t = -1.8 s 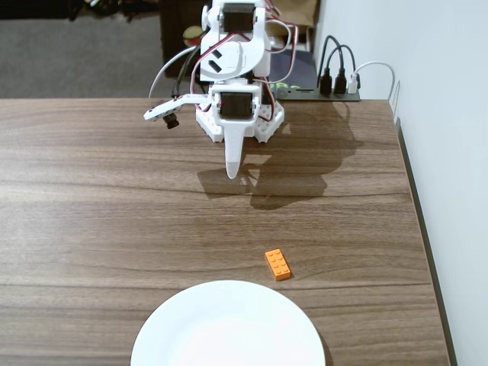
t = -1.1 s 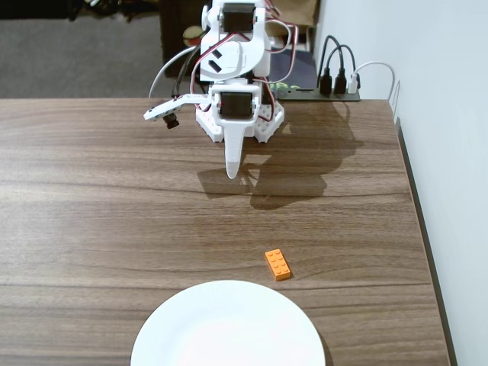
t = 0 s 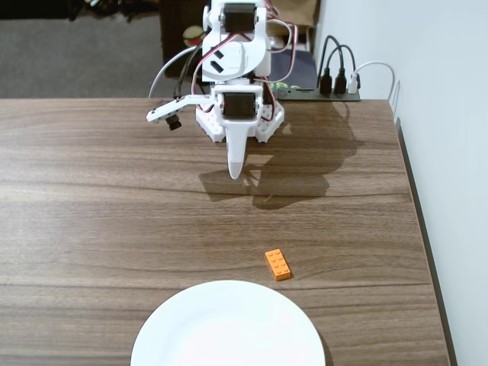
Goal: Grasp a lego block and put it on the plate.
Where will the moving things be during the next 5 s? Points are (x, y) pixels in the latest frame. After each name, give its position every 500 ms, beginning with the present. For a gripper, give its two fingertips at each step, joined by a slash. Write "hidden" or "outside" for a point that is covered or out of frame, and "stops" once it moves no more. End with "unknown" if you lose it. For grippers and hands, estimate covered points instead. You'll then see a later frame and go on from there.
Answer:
orange lego block: (278, 265) (278, 265) (278, 265) (278, 265) (278, 265) (278, 265) hidden hidden hidden hidden (271, 254)
gripper: (235, 178)/(235, 178) (232, 188)/(232, 188) (241, 200)/(241, 200) (231, 226)/(232, 226) (238, 237)/(238, 237) (244, 235)/(264, 232) (253, 252)/(282, 248) (267, 266)/(295, 262) (264, 272)/(288, 268) (263, 272)/(272, 271) (265, 257)/(274, 256)

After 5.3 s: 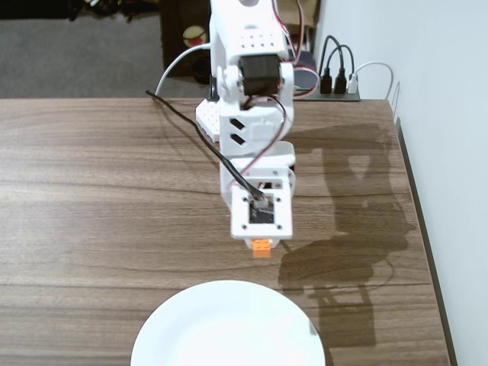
orange lego block: (262, 245) (234, 289) (233, 319) (239, 329) (241, 332) stops
gripper: (253, 249)/(263, 249) (223, 289)/(234, 290) (232, 331)/(242, 333) (234, 334)/(246, 336) (231, 325)/(256, 332) (243, 252)/(246, 253) (244, 205)/(244, 205) (238, 189)/(238, 189) (237, 179)/(237, 179) stops

